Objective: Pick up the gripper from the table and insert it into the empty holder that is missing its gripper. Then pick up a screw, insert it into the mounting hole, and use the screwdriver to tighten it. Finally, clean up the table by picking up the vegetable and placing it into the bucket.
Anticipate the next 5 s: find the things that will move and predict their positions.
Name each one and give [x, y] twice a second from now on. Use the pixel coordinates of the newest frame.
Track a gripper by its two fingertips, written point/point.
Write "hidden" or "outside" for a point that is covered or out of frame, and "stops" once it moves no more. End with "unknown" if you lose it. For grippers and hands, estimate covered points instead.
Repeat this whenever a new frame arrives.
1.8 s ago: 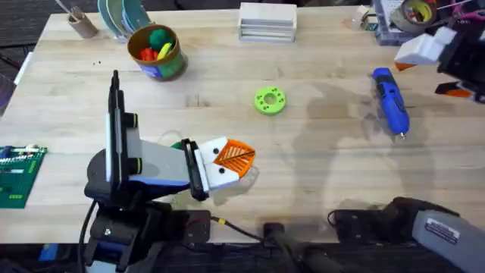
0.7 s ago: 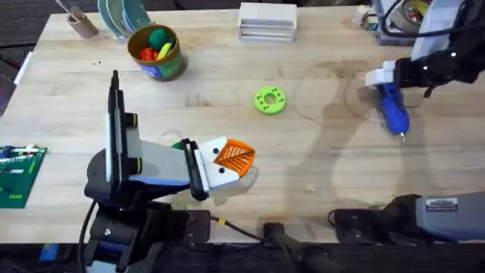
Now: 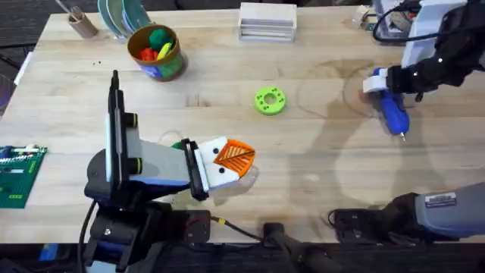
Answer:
blue electric screwdriver: [391, 102] [390, 100] [389, 99] [399, 85] [432, 55] [455, 53] [386, 35] [273, 36] [238, 49] [204, 62] [189, 74]
right gripper: [365, 93]/[406, 93] [371, 91]/[401, 91] [377, 88]/[396, 89] [390, 67]/[410, 71] [427, 20]/[449, 29] [464, 11]/[483, 24] [415, 2]/[402, 0] [277, 0]/[273, 0] [231, 24]/[237, 13] [186, 48]/[201, 25] [165, 64]/[184, 36]

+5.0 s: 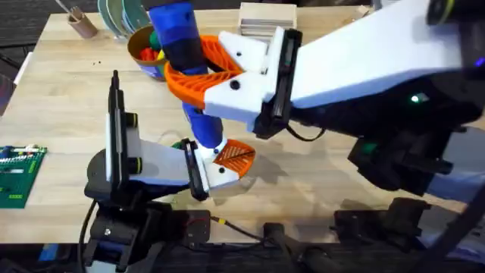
blue electric screwdriver: [189, 74] [191, 78] [190, 79] [239, 66] [289, 54] hidden hidden hidden hidden [315, 64] [315, 64]
left gripper: [255, 151]/[255, 153] [255, 151]/[255, 153] [255, 151]/[255, 153] [255, 151]/[255, 153] [255, 151]/[255, 153] [255, 151]/[255, 153] [255, 151]/[255, 153] [255, 151]/[255, 153] [253, 146]/[257, 158] [249, 135]/[261, 169] [247, 129]/[264, 175]
right gripper: [165, 64]/[184, 36] [166, 69]/[185, 42] [165, 69]/[184, 42] [217, 59]/[235, 34] [268, 49]/[285, 27] [289, 55]/[305, 27] [290, 72]/[303, 32] [290, 82]/[303, 37] [288, 62]/[310, 24] [289, 29]/[327, 6] [294, 34]/[337, 18]

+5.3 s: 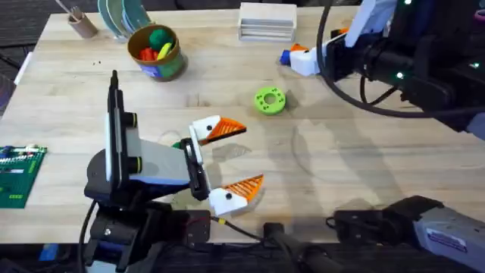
green toy vegetable: [167, 150] hidden hidden hidden [167, 150] [167, 150] [167, 150] [166, 151] hidden hidden [141, 15]
left gripper: [247, 129]/[264, 174] [223, 118]/[252, 146] [167, 104]/[210, 132] [137, 104]/[181, 133] [143, 117]/[179, 146] [146, 125]/[177, 153] [150, 131]/[178, 157] [158, 139]/[175, 156] [158, 127]/[169, 138] [147, 74]/[159, 84] [139, 19]/[151, 27]
right gripper: [294, 43]/[333, 31] [292, 52]/[330, 40] [292, 51]/[330, 40] [292, 54]/[330, 43] [292, 56]/[330, 45] [292, 57]/[330, 45] [292, 58]/[330, 47] stops

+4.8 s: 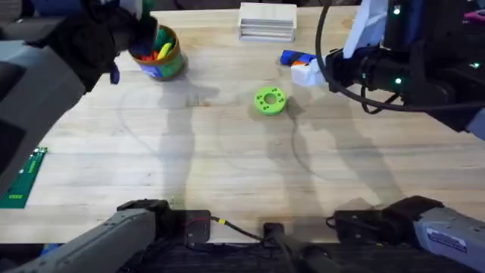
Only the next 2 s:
green toy vegetable: [141, 15] hidden hidden hidden [154, 42]
left gripper: [136, 17]/[149, 26] [142, 21]/[155, 30] [145, 33]/[159, 41] [115, 19]/[147, 25] [84, 5]/[135, 9]
right gripper: [293, 61]/[330, 50] [293, 61]/[330, 50] [293, 61]/[330, 50] [298, 63]/[329, 51] [303, 64]/[327, 53]

